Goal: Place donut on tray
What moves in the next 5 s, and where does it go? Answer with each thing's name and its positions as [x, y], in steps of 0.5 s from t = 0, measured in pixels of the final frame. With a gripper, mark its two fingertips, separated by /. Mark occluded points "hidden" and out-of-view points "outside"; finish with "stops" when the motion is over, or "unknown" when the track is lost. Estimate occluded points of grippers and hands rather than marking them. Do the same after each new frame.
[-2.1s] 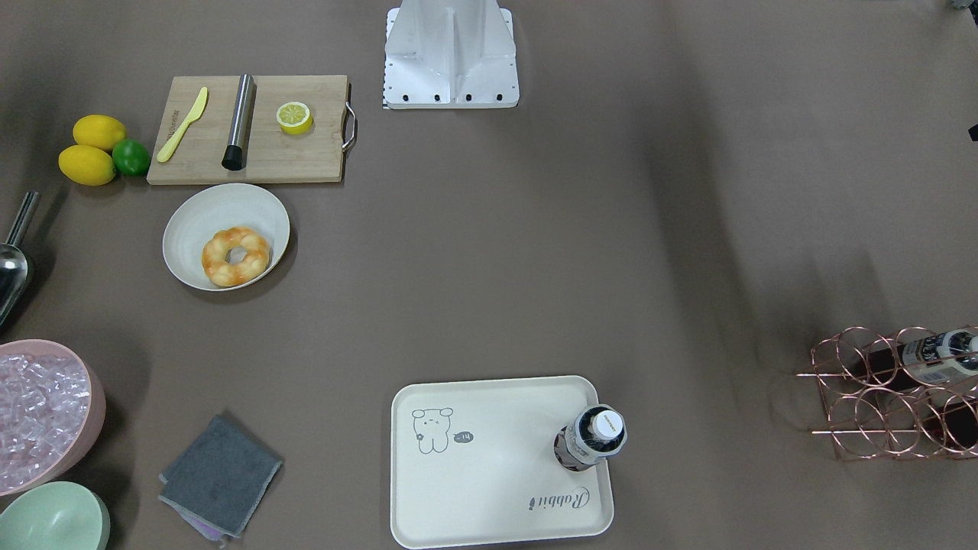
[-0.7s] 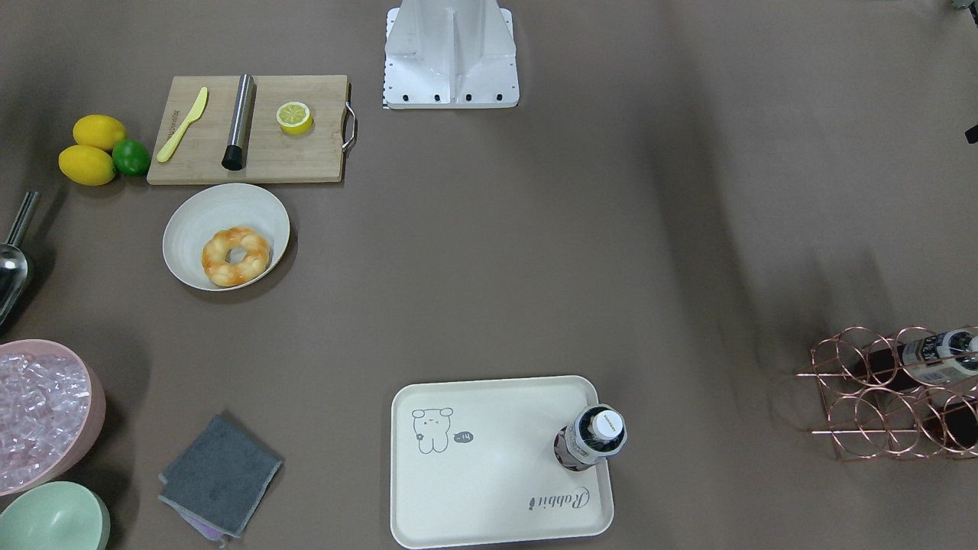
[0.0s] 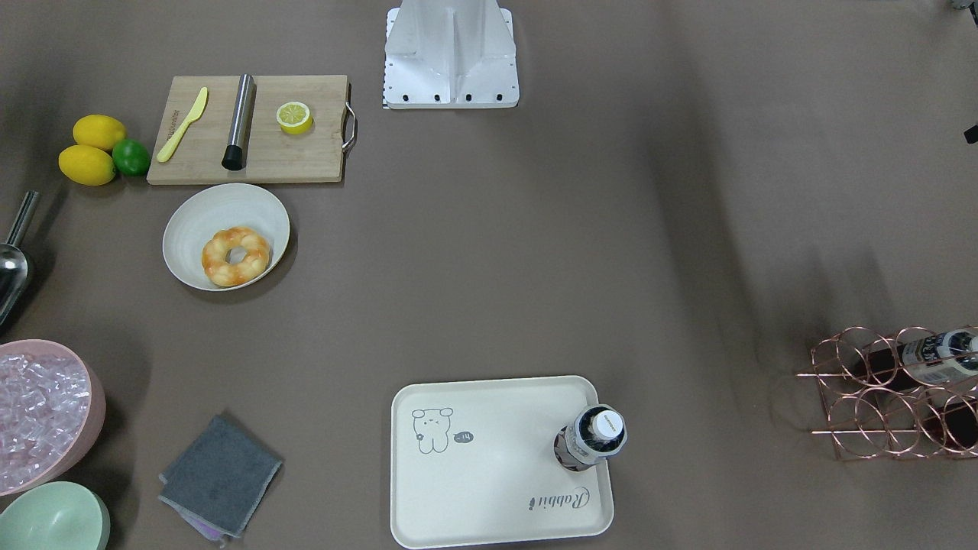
white round plate: [226, 237] [226, 237] [226, 237] [226, 237] [226, 237] [226, 237] [226, 237] [224, 238] [222, 240] [232, 251] [281, 287]
golden glazed donut: [235, 257] [235, 257] [235, 257] [235, 257] [235, 257] [235, 257] [235, 257] [233, 258] [230, 259] [234, 273] [276, 310]
left gripper: outside outside outside [84, 241]/[86, 252] [114, 244]/[115, 256] [152, 246]/[150, 262] [189, 249]/[186, 267] [191, 245]/[188, 260] [188, 241]/[185, 251] [189, 235]/[185, 245] [237, 259]/[231, 268]

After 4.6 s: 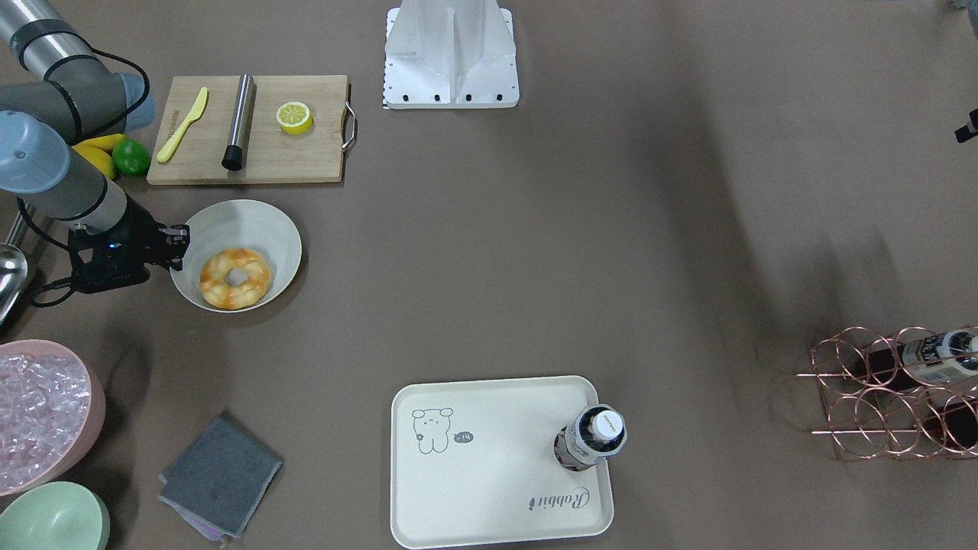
white round plate: [235, 255] [299, 300] [363, 345] [417, 391] [450, 438] [470, 454] [478, 461] stops
golden glazed donut: [235, 278] [293, 322] [350, 367] [398, 411] [428, 454] [445, 468] stops
left gripper: [190, 234]/[185, 243] [256, 269]/[250, 279] [322, 305]/[315, 314] [379, 342]/[372, 351] [421, 383]/[413, 391] [446, 398]/[438, 405] [463, 403]/[455, 410] [453, 393]/[445, 402] [417, 371]/[408, 383] outside outside

